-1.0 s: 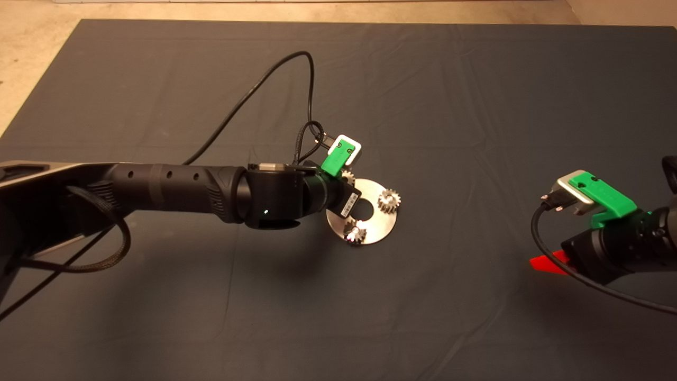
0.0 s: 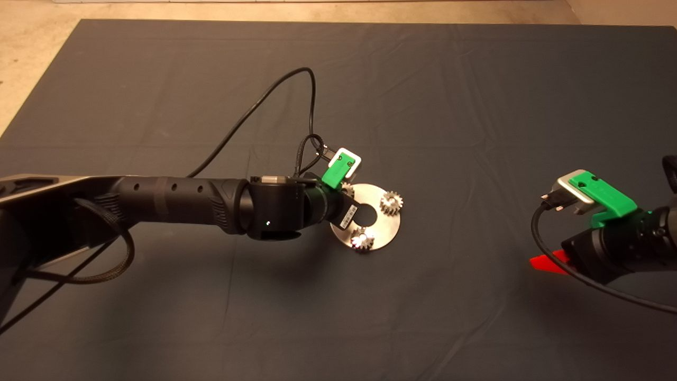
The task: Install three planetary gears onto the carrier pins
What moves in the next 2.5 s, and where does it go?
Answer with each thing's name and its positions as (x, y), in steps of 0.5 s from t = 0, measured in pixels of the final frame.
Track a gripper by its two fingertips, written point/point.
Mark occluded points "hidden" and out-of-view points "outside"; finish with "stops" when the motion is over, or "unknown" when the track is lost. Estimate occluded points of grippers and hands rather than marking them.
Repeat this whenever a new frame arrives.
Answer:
robot's left gripper: (340, 197)/(347, 201) (339, 196)/(348, 202) (336, 195)/(347, 202) (335, 195)/(347, 203) (333, 194)/(349, 204) (323, 197)/(343, 211)

